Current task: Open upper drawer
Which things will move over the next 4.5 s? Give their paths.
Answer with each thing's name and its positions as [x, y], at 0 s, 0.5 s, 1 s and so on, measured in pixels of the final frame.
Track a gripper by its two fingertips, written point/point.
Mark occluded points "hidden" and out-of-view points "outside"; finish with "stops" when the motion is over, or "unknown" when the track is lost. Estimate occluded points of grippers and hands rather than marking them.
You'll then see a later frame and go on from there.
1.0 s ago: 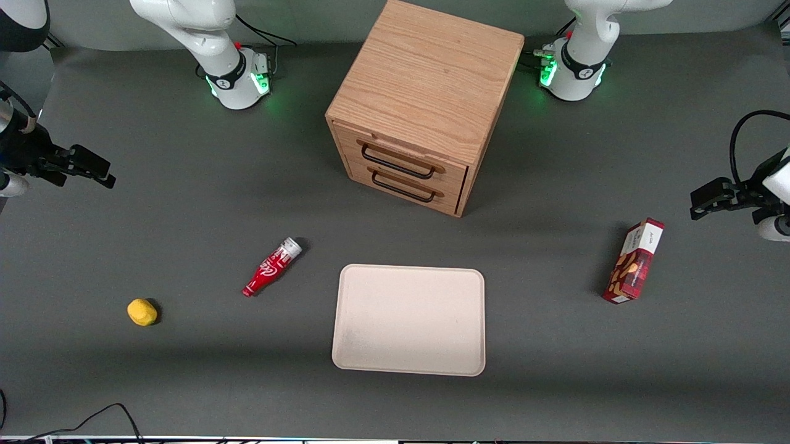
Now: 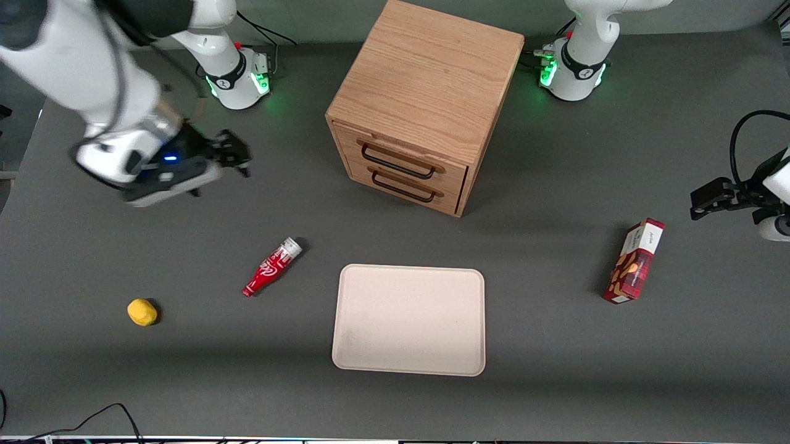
wooden upper drawer with black handle: [418, 113] [418, 113] [418, 113] [415, 122] [410, 132] [398, 159] [388, 184] [382, 198] [380, 202] [378, 206]
left gripper: [248, 173]/[246, 154] [354, 149]/[339, 130] [407, 155]/[385, 139] [409, 167]/[386, 155] [406, 180]/[384, 171] [383, 205]/[361, 198] [362, 228]/[341, 223] [335, 243]/[316, 234] [293, 251]/[279, 236] [251, 259]/[243, 238]

